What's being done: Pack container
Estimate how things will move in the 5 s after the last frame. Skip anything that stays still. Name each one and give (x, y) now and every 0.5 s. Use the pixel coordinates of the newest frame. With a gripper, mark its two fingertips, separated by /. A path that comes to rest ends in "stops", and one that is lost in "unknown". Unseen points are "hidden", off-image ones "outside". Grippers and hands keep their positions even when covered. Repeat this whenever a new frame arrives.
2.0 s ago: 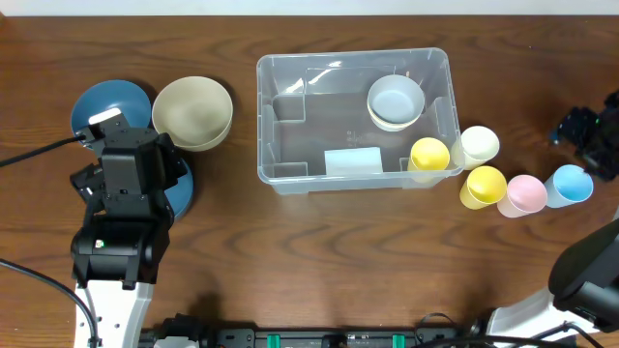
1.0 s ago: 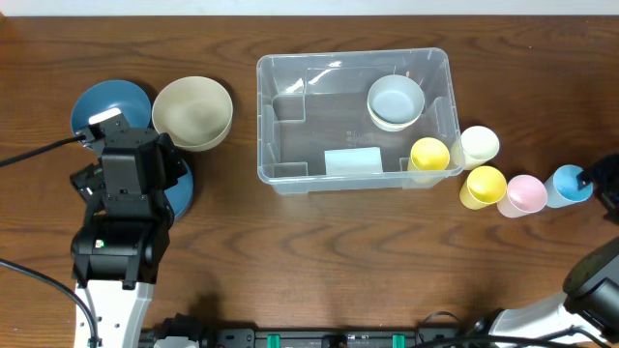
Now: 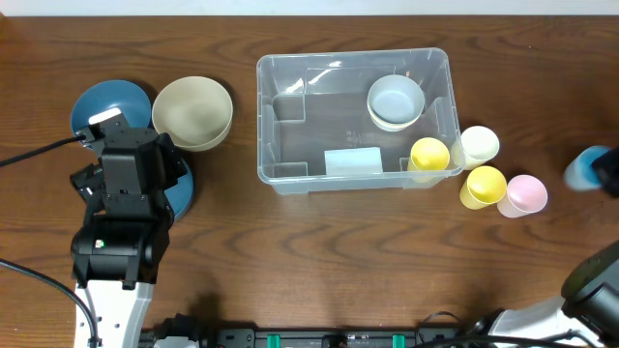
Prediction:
light blue cup: (588, 168) (499, 94) (456, 105) (439, 130) (432, 149) (429, 156) stops
white cup: (476, 147) (476, 147) (476, 147) (476, 147) (476, 147) (476, 147) (476, 147) (478, 148) (482, 149) (493, 138) (509, 91)
robot's right gripper: (609, 180)/(609, 180) (513, 83)/(513, 83) (460, 114)/(460, 114) (459, 151)/(459, 151) (436, 143)/(471, 152) (461, 115)/(498, 128) (520, 115)/(556, 134) (489, 143)/(515, 158) (489, 163)/(491, 164) (504, 150)/(504, 150) (529, 87)/(529, 87)

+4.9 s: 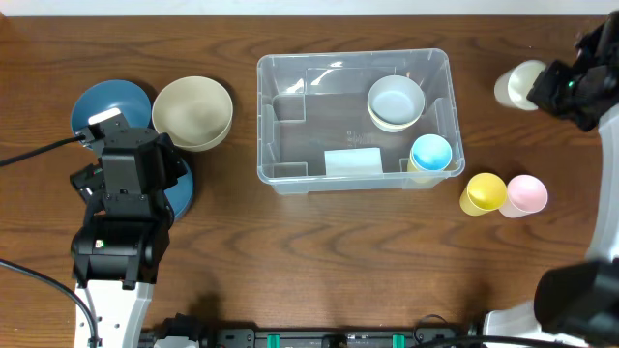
white cup: (521, 85) (459, 115) (447, 142) (434, 152) stops
pink cup: (523, 196) (523, 196) (523, 196) (523, 196) (523, 196) (523, 196) (523, 196) (522, 199) (535, 183) (530, 145) (466, 115)
robot's right gripper: (537, 92)/(537, 92) (476, 122)/(476, 122) (459, 147)/(469, 149) (442, 142)/(476, 149) (509, 132)/(547, 150) (552, 172)/(584, 198) (540, 194)/(566, 218) (531, 207)/(544, 220) (537, 213)/(537, 213) (568, 122)/(568, 122) (471, 111)/(471, 111)

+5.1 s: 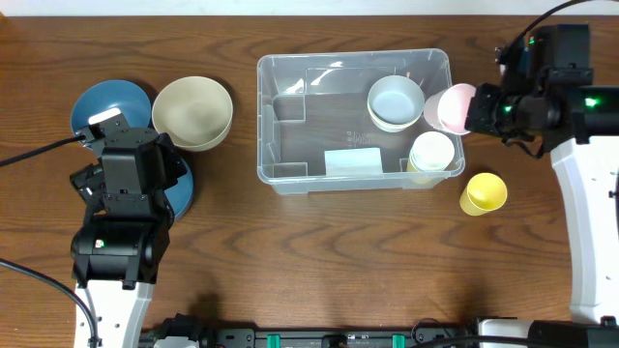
pink cup: (453, 109) (444, 138) (433, 150) stops
yellow cup: (484, 194) (484, 194) (484, 194) (484, 194) (484, 194) (483, 194) (481, 194) (480, 194) (482, 172) (485, 136) (464, 126)
robot's right gripper: (469, 115)/(469, 115) (461, 142)/(463, 143) (438, 142)/(472, 153) (478, 135)/(519, 152) (512, 153)/(550, 179) (488, 188)/(515, 209) (494, 204)/(498, 207) (497, 204)/(497, 204) (510, 181)/(510, 181) (519, 135)/(519, 135) (476, 127)/(476, 127)

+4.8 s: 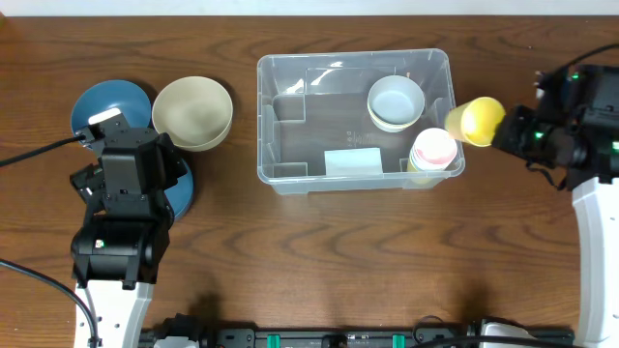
yellow cup: (476, 122) (445, 132) (437, 144) (437, 144) (437, 144) (437, 144) (437, 144) (437, 143) (438, 145) stops
robot's right gripper: (493, 127)/(493, 127) (465, 135)/(465, 135) (458, 137)/(475, 143) (452, 135)/(457, 136) (434, 129)/(434, 129) (433, 123)/(433, 123) (433, 121)/(433, 121) (429, 126)/(429, 126) (429, 134)/(429, 134) (425, 149)/(425, 149) (422, 148)/(422, 148)

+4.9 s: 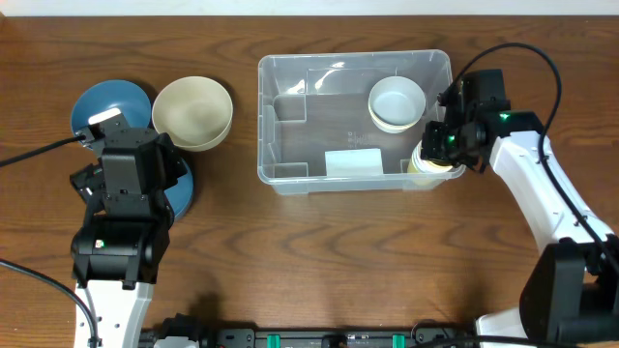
robot's left gripper: (95, 167)/(152, 142) (95, 167)/(152, 142) (95, 167)/(152, 142) (95, 167)/(152, 142) (95, 167)/(152, 142) (95, 167)/(152, 142) (98, 165)/(154, 140) (144, 160)/(197, 142) (177, 154)/(217, 143) (136, 102)/(168, 86) (181, 117)/(216, 107)
robot's right gripper: (423, 149)/(423, 149) (421, 145)/(421, 145) (422, 152)/(422, 152) (428, 138)/(429, 139) (438, 111)/(446, 113) (498, 98)/(535, 116) (525, 101)/(573, 129) stops

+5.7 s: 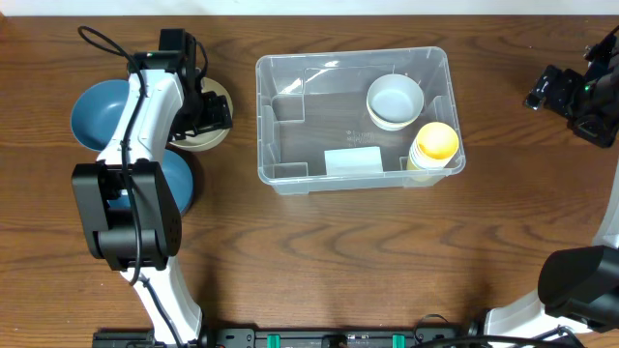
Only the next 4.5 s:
large cream bowl: (192, 114) (192, 114) (195, 108) (200, 102) (216, 98) (224, 92) (204, 72) (223, 49) (295, 82) (326, 102)
robot's left gripper: (186, 136)/(223, 127) (192, 148)/(220, 124) (200, 148)/(219, 118) (211, 136)/(214, 131) (212, 132)/(213, 131) (210, 126)/(210, 125) (168, 106)/(169, 105) (198, 79)/(199, 78) (274, 94)/(274, 94) (285, 106)/(286, 106)

